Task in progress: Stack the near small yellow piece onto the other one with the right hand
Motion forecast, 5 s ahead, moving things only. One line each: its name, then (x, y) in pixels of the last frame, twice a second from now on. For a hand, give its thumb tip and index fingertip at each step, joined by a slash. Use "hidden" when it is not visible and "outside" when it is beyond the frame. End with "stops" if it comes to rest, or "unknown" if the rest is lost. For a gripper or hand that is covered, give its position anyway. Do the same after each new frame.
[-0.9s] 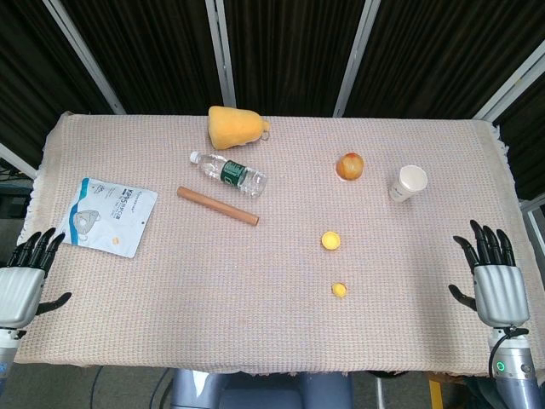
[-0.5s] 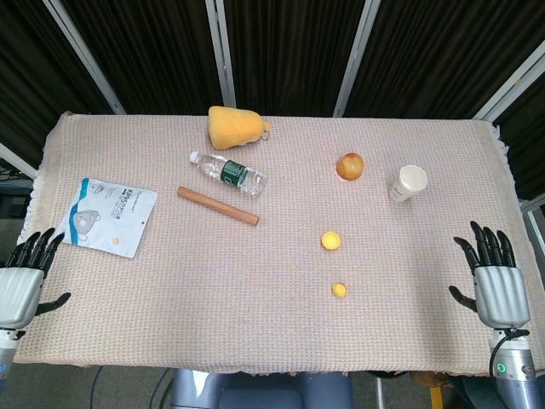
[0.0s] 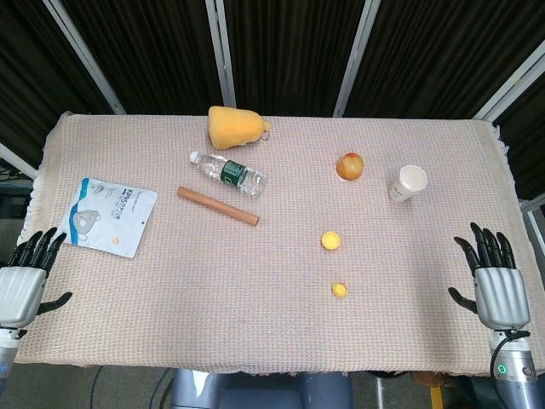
small yellow cap: (339, 290) (339, 290) (339, 290) (339, 290) (339, 290) (339, 290) (341, 291) (341, 291) (331, 276) (312, 259) (307, 247)
right robot hand: (449, 289)/(455, 238) (435, 301)/(438, 243) (395, 305)/(394, 250) (353, 308)/(348, 258) (341, 307)/(337, 269) (337, 302)/(334, 277) (340, 301)/(337, 280) (341, 299)/(339, 282) (332, 284)/(328, 267) (314, 267)/(309, 251) (309, 254)/(304, 238)

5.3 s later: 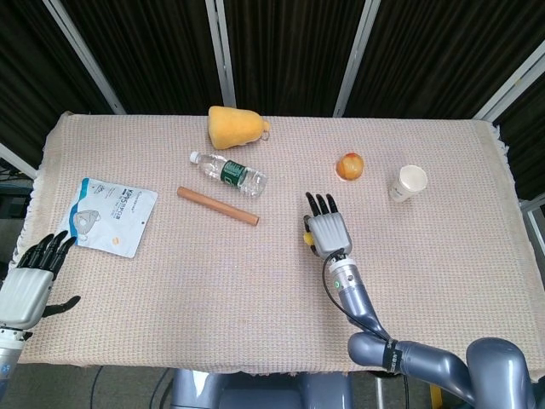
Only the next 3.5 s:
small yellow cap: (310, 239) (323, 238) (324, 240) (324, 240) (326, 239) (328, 239) stops
right robot hand: (312, 246)/(307, 230) (324, 245)/(320, 229) (324, 248)/(321, 232) (325, 248)/(322, 233) (327, 247)/(324, 231) (330, 246)/(327, 229) (336, 246)/(332, 227) (341, 247)/(336, 225)

